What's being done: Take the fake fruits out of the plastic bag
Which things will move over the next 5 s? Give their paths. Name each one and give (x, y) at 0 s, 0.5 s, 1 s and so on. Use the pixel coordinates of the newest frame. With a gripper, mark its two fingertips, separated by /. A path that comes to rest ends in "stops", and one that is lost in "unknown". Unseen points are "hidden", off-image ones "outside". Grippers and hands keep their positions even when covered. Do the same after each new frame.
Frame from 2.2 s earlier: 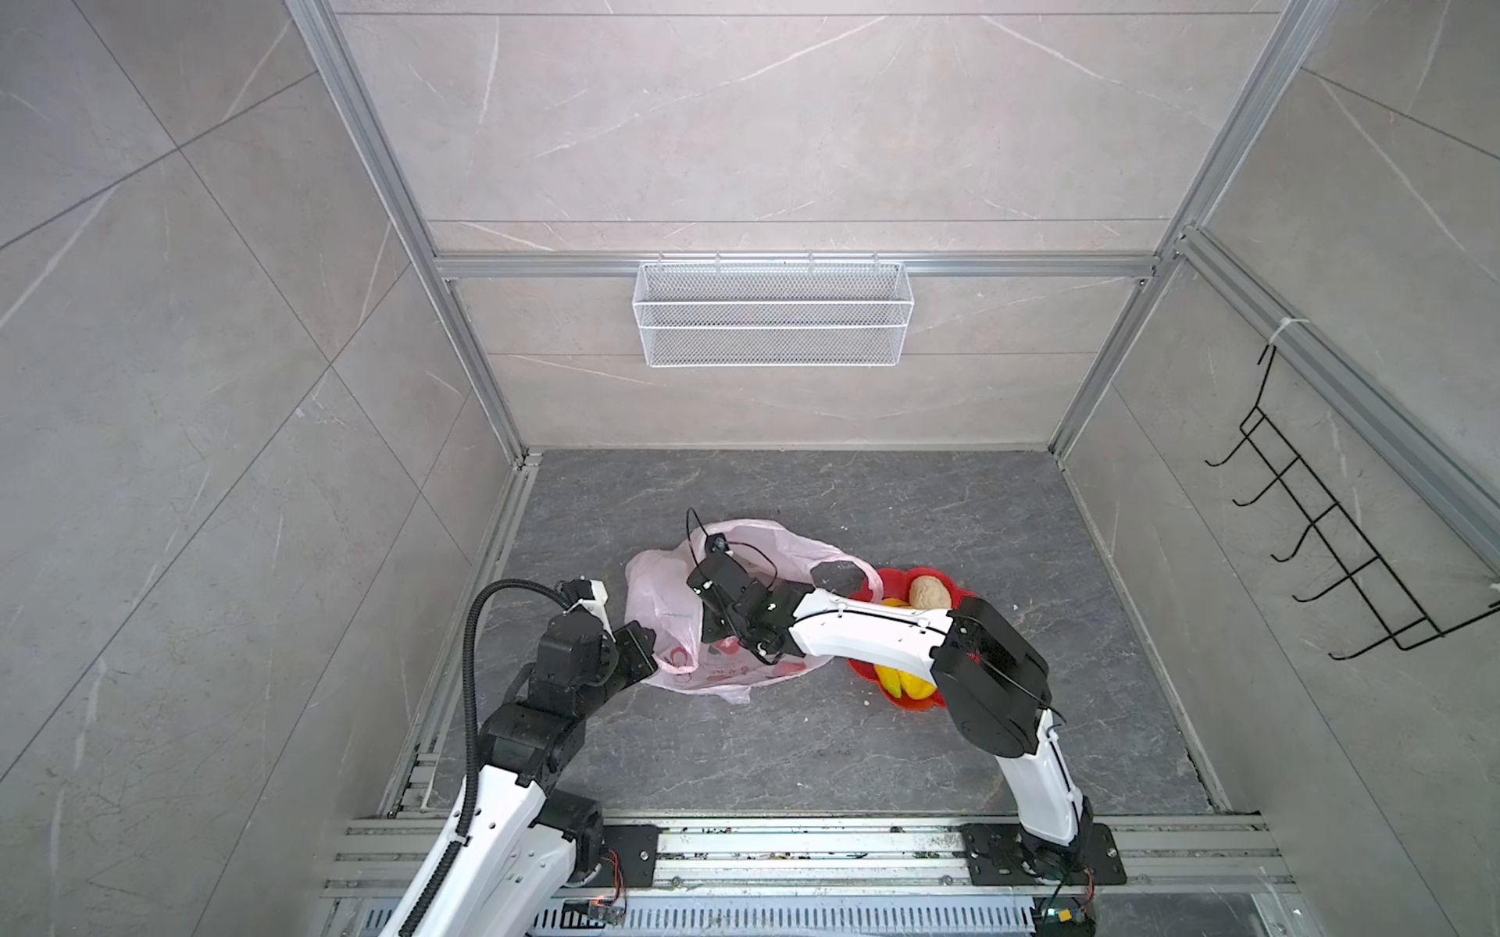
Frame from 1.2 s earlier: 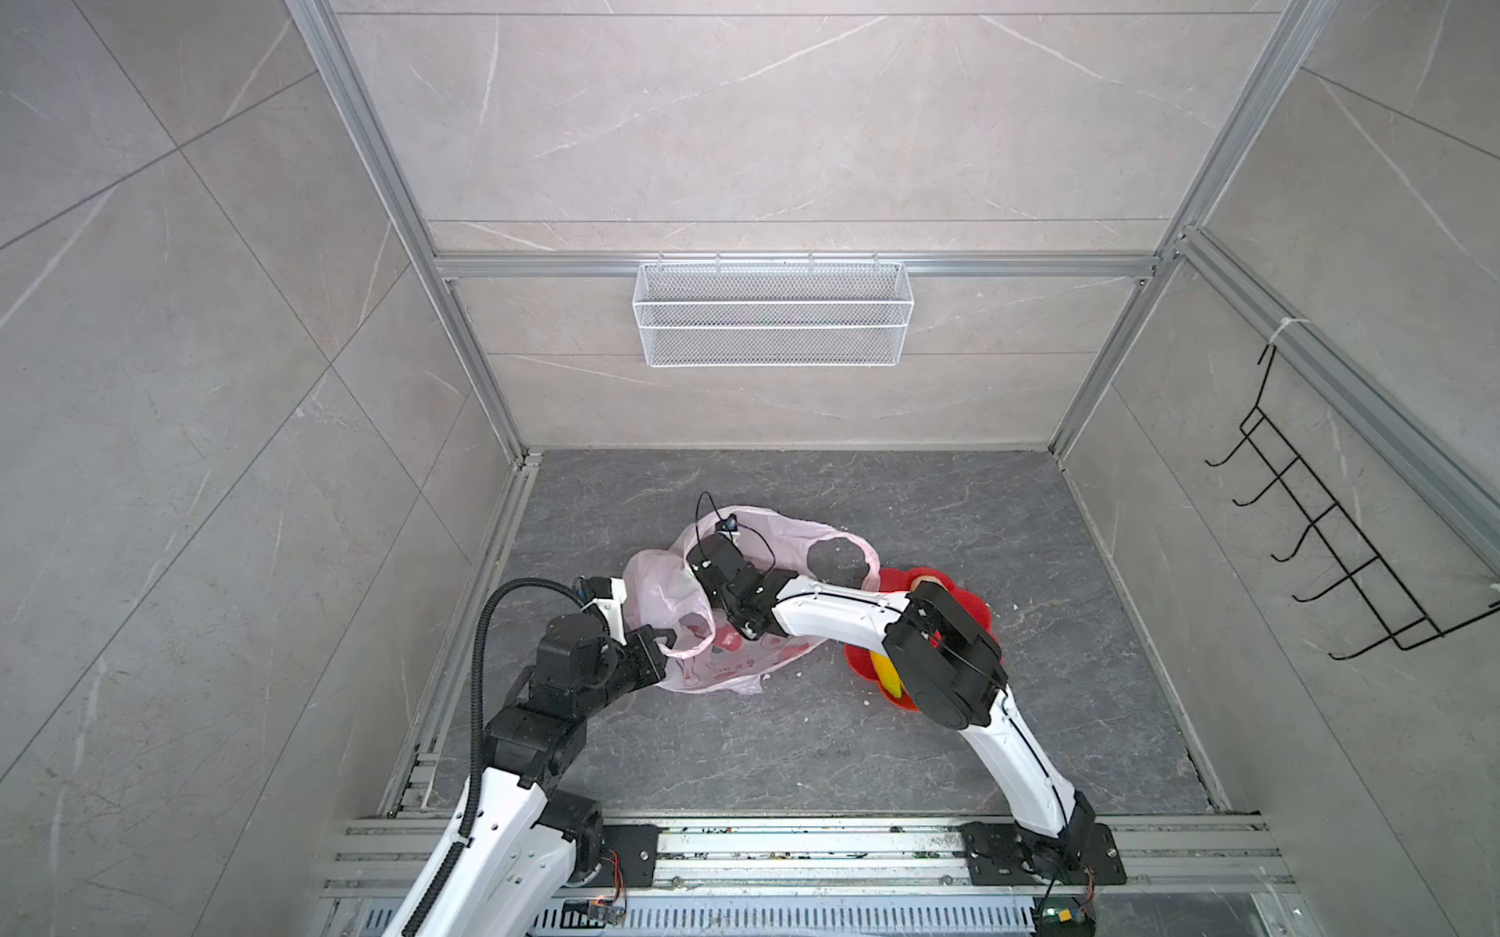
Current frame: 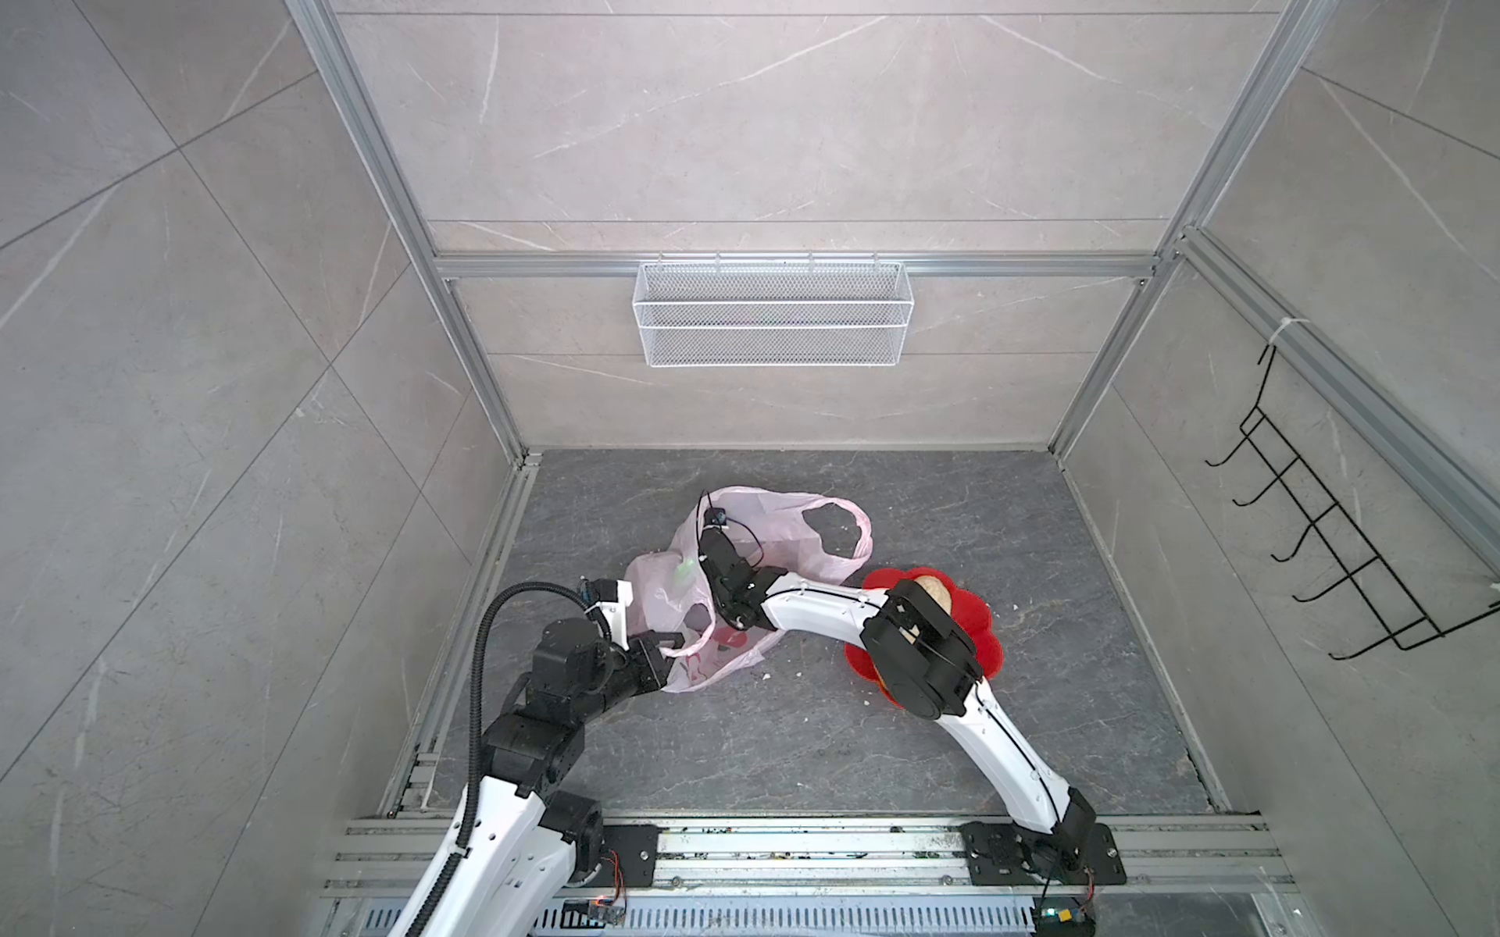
pink plastic bag: (736, 583) (738, 593) (728, 573) (695, 525) (667, 507) (686, 503) (703, 499) (713, 510) (714, 548) (727, 542) (794, 494)
green fake fruit: (689, 572) (705, 574) (723, 580) (773, 586) hidden hidden hidden (933, 635) stops
robot's left gripper: (682, 639)/(683, 639) (664, 635)/(665, 635) (651, 610)/(652, 609) (636, 575)/(637, 574) (642, 564)/(643, 563) (649, 560)/(657, 555) (639, 539)/(679, 521) (632, 545)/(688, 528) (611, 560)/(670, 542) (657, 568)/(704, 548) (751, 504)/(795, 493)
robot's right gripper: (673, 567)/(703, 567) (688, 575)/(717, 570) (703, 597)/(734, 587) (790, 605)/(825, 595) (907, 639)/(944, 638) (909, 641)/(945, 643) (908, 612)/(962, 616) (979, 556)/(1032, 571) (991, 590)/(1004, 595) (1002, 609)/(1016, 614) (1000, 621)/(1013, 627)

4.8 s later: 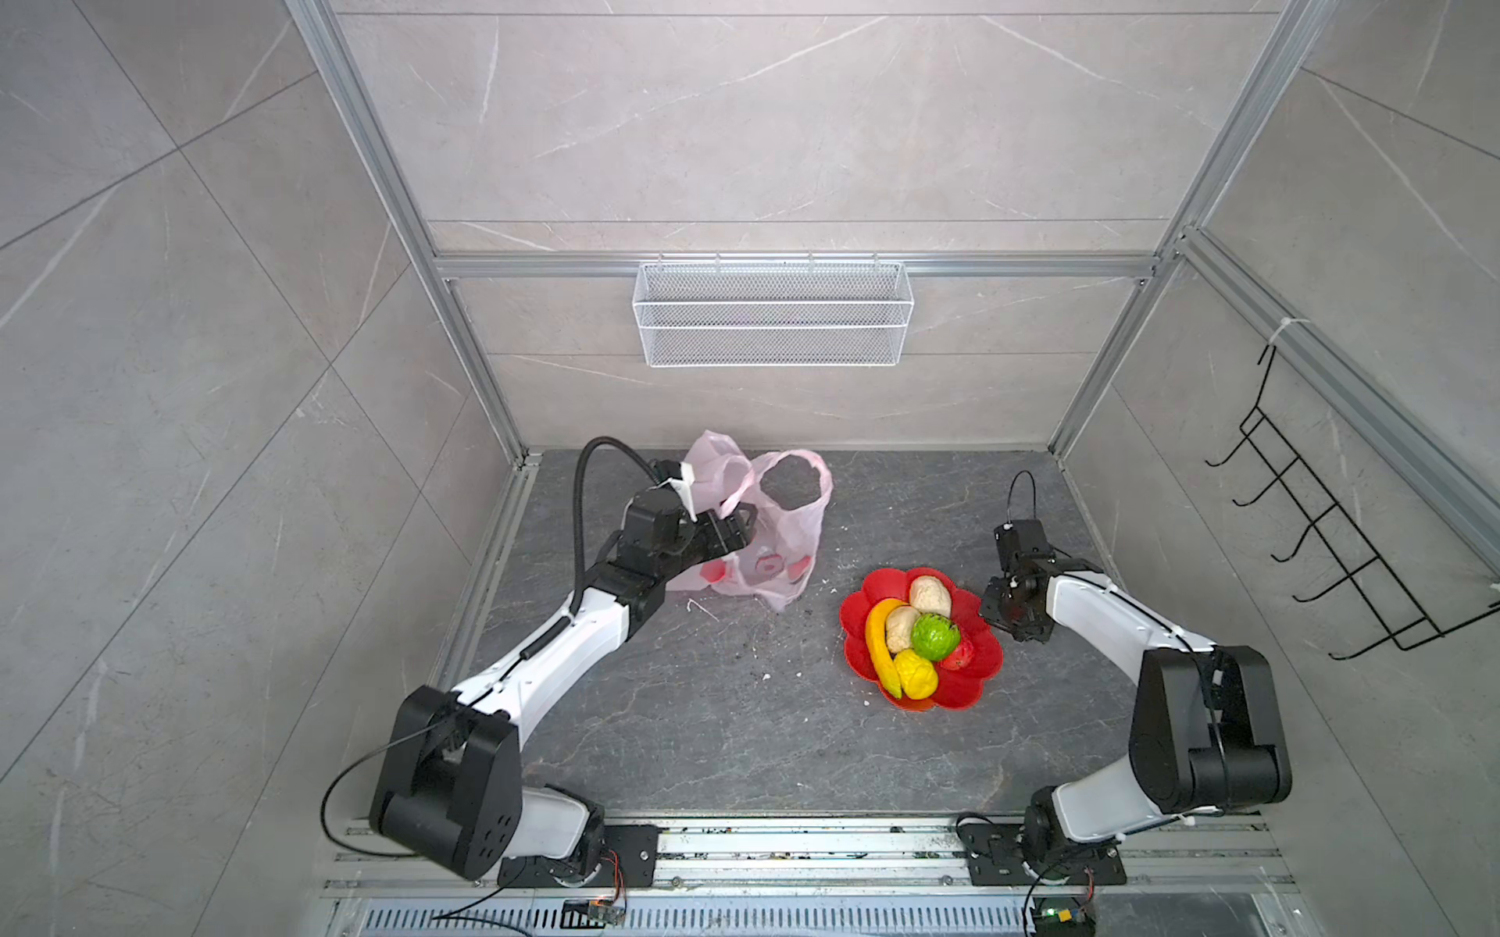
pink plastic bag: (750, 522) (822, 484) stops
green fake fruit: (933, 635) (933, 635) (926, 636) (890, 640) (847, 644) stops
red flower-shaped bowl: (921, 637) (921, 637) (914, 638) (878, 642) (838, 647) stops
yellow fake banana: (884, 647) (884, 647) (876, 648) (840, 653) (801, 656) stops
yellow fake lemon: (916, 675) (916, 675) (910, 676) (874, 680) (831, 684) stops
cream oval fake fruit: (930, 597) (930, 597) (922, 597) (888, 600) (852, 604) stops
beige lumpy fake fruit: (902, 628) (902, 628) (895, 629) (859, 632) (819, 635) stops
red fake fruit: (956, 649) (956, 649) (949, 649) (913, 653) (873, 658) stops
robot's left gripper: (713, 526)/(757, 511) (753, 515)/(798, 504) (738, 527)/(785, 519) (675, 559)/(730, 549) (616, 582)/(672, 559) (549, 596)/(604, 562) (527, 604)/(586, 583) (549, 599)/(607, 585) stops
robot's right gripper: (1001, 618)/(1014, 624) (998, 621)/(1011, 627) (991, 622)/(1003, 628) (956, 623)/(968, 628) (904, 632)/(918, 637) (925, 579)/(982, 595) (964, 570)/(1025, 580) (957, 571)/(1016, 577) (951, 582)/(1010, 587) (947, 572)/(1005, 574) (948, 573)/(1005, 575)

